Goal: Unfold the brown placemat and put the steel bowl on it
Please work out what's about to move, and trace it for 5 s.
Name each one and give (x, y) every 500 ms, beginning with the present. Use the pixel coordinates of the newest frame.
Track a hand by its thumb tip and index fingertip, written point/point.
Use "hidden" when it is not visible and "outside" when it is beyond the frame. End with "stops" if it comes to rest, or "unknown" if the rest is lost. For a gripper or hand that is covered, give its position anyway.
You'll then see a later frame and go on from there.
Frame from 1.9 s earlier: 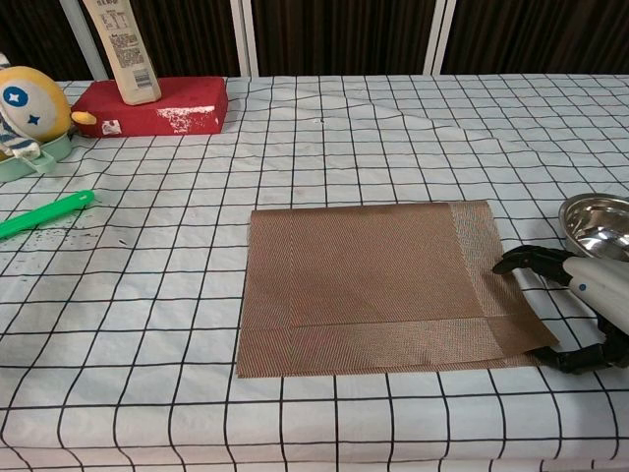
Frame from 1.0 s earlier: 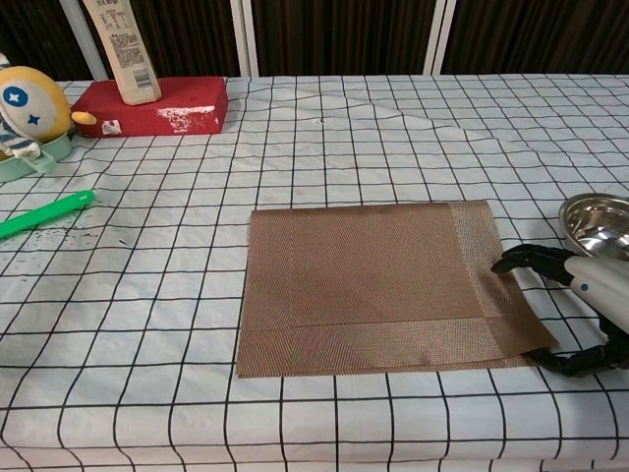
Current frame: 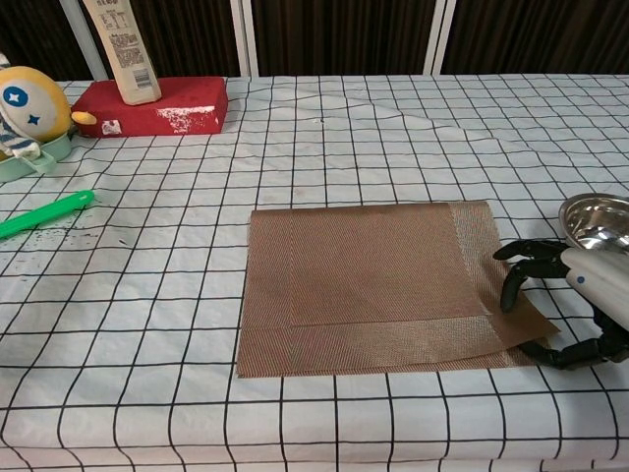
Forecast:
brown placemat: (381, 287) (381, 287) (381, 287) (383, 292) (384, 294) (381, 256) (379, 234) (380, 252) (380, 258) stops
right robot hand: (513, 340)/(505, 311) (509, 334)/(501, 313) (511, 324)/(508, 322) (504, 314)/(500, 311) (493, 243)/(487, 233) (454, 121)/(456, 108) (434, 82)/(437, 69) (417, 94)/(433, 40) (411, 97)/(433, 17) (473, 123)/(485, 24) (564, 212)/(555, 98)

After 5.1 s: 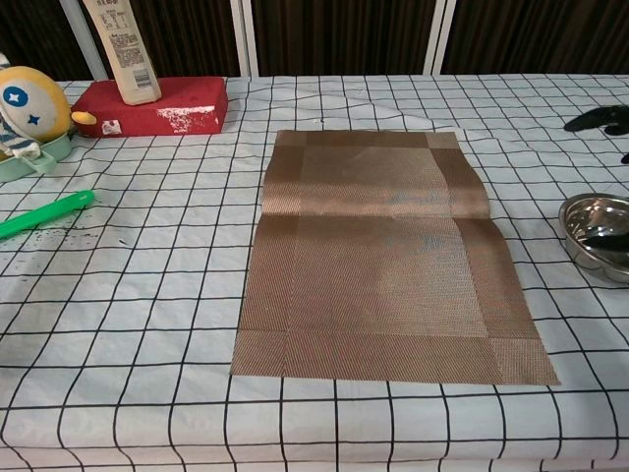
right robot hand: (580, 243)/(564, 128) (627, 287)/(599, 164) outside outside outside outside outside outside outside outside outside
left robot hand: outside outside outside (62, 254)/(140, 154) (135, 311)/(223, 232) (178, 345)/(268, 280) (202, 358)/(288, 297) (223, 367)/(301, 311) (232, 360)/(284, 324) (252, 330)/(286, 315) (254, 322)/(273, 314)

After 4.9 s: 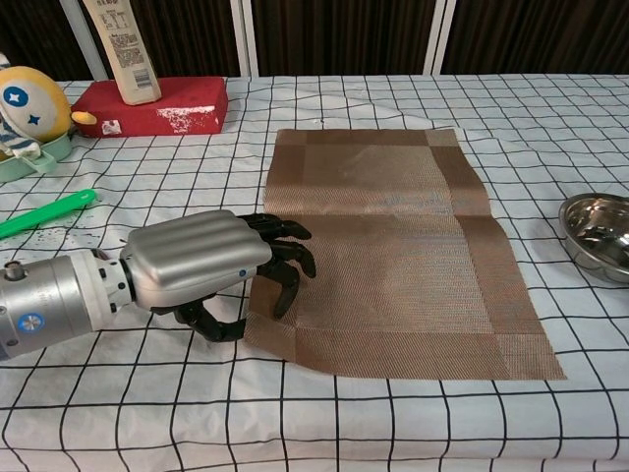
brown placemat: (384, 256) (379, 256) (381, 264) (374, 301) (303, 295) (235, 279) (231, 258) (234, 241) (229, 230) (237, 243) (239, 247)
left robot hand: (255, 325)/(277, 317) (249, 310)/(258, 304) (258, 314)/(264, 310) (239, 363)/(246, 360) (128, 287)/(139, 280) (59, 209)/(73, 200) (93, 159)/(103, 150) (123, 122)/(133, 115) (115, 117)/(134, 97) (67, 127)/(36, 63) outside

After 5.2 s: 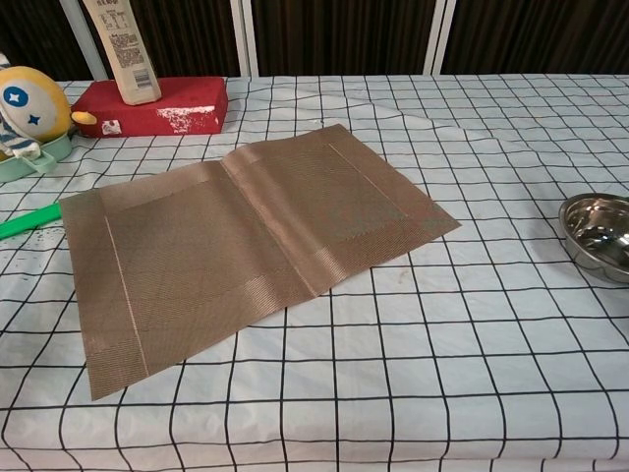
brown placemat: (239, 247) (239, 247) (239, 247) (239, 247) (239, 247) (238, 246) (231, 245) (222, 244) (220, 243) stops
right robot hand: outside (564, 203)/(518, 112) (487, 217)/(438, 142) (463, 219)/(420, 152) (451, 230)/(409, 167) (442, 235)/(402, 174) (432, 228)/(395, 172) (421, 213)/(389, 169) (418, 212)/(390, 171) (412, 218)/(387, 181) (403, 211)/(387, 195)

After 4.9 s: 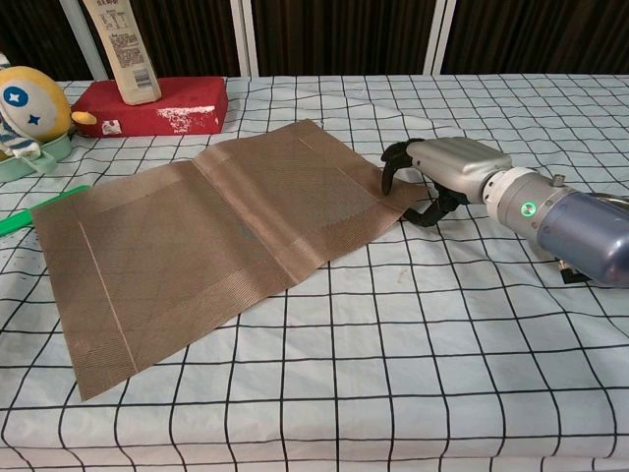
brown placemat: (215, 243) (213, 247) (240, 256) (305, 268) (308, 276) (309, 276) (310, 280) (312, 285) stops
right robot hand: (404, 212)/(386, 194) (397, 204)/(390, 200) (435, 206)/(426, 202) (519, 204)/(507, 206) (495, 209)/(481, 231) (507, 211)/(490, 236) (512, 246)/(495, 272) (514, 269)/(496, 297) (512, 279)/(495, 308) (504, 298)/(486, 305) (495, 319)/(481, 255)

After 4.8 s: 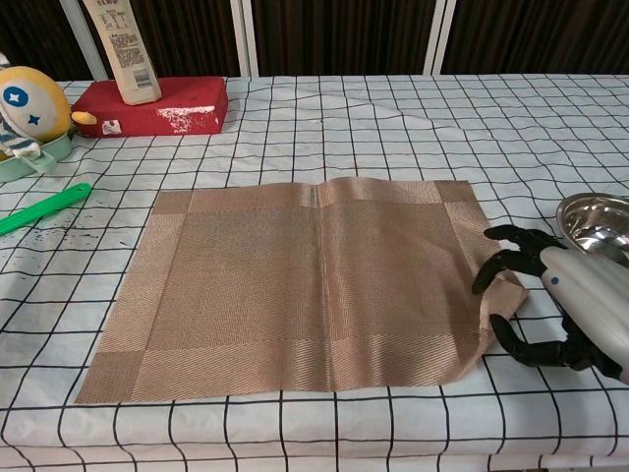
steel bowl: (613, 237) (613, 237) (613, 237) (613, 237) (613, 237) (617, 231) (607, 223) (580, 208) (525, 181) (431, 206) (350, 241)
right robot hand: (492, 317)/(475, 292) (498, 322)/(491, 200) (537, 268)/(535, 126) (555, 276)/(546, 193) (580, 275)/(572, 223) (606, 264)/(603, 237) (611, 255)/(613, 243) (595, 230)/(597, 222) (541, 203)/(542, 195) (447, 232)/(447, 223) (372, 277)/(365, 250)

